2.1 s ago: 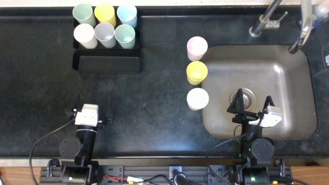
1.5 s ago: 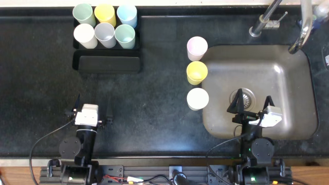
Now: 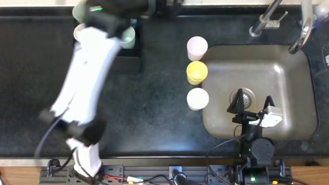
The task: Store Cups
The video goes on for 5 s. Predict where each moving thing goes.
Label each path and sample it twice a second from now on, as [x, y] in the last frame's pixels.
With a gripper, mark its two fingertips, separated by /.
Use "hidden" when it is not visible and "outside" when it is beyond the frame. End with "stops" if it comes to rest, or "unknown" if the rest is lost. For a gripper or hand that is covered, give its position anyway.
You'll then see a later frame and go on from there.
pink cup: [197, 48] [197, 48] [197, 48] [197, 48] [195, 48] [176, 42] [86, 11] [70, 48] [76, 52] [80, 54] [81, 56]
robot's left gripper: outside/[185, 1] [170, 36]/[195, 32] [169, 46]/[192, 41] [173, 51]/[196, 46] [174, 52]/[196, 47] [183, 47]/[184, 47] [75, 25]/[76, 24] [65, 68]/[65, 68] [68, 63]/[68, 62] [71, 62]/[72, 62] [73, 64]/[73, 64]

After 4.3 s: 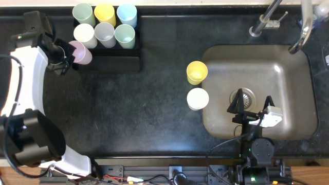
yellow cup: [197, 72] [197, 72] [197, 72] [197, 72] [197, 72] [197, 72] [197, 72] [197, 72] [190, 70] [160, 56] [106, 53]
robot's left gripper: [71, 62]/[71, 61] [71, 63]/[71, 62] [74, 65]/[74, 65] [74, 67]/[76, 64] [66, 72]/[78, 50] [137, 56]/[161, 44] [176, 78]/[200, 72] [173, 80]/[196, 74] [184, 75]/[184, 75] [141, 56]/[142, 56] [95, 62]/[95, 61]

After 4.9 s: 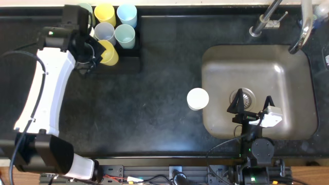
robot's left gripper: [97, 61]/[97, 61] [95, 60]/[95, 60] [93, 63]/[93, 62] [95, 63]/[95, 63] [92, 68]/[99, 58] [86, 71]/[100, 51] [59, 118]/[82, 96] [59, 83]/[90, 82] [74, 96]/[102, 95] stops

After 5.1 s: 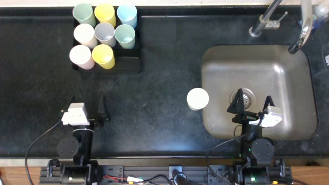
white cup: [197, 99] [197, 99] [197, 99] [197, 99] [197, 99] [197, 99] [199, 98] [179, 85] [149, 67] [142, 61] [136, 55]
robot's right gripper: [242, 90]/[270, 97] [247, 93]/[276, 100] [226, 90]/[261, 82] [199, 99]/[222, 82] [205, 93]/[227, 79] [205, 97]/[226, 84] [202, 98]/[221, 84] [206, 88]/[206, 87] [150, 58]/[150, 58] [146, 52]/[146, 52] [140, 49]/[140, 49]

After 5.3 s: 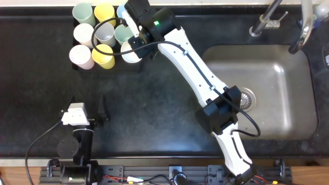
white cup: [132, 52] [132, 55] [131, 56] [131, 58] [130, 60] [127, 59] stops
robot's right gripper: [143, 47]/[143, 47] [143, 50]/[143, 50] [142, 50]/[142, 50] [142, 54]/[142, 54] [138, 58]/[146, 51] [135, 51]/[154, 35] [207, 6]/outside [249, 76]/[284, 82] [245, 120]/[277, 126] [244, 92]/[274, 99] [242, 90]/[271, 97]

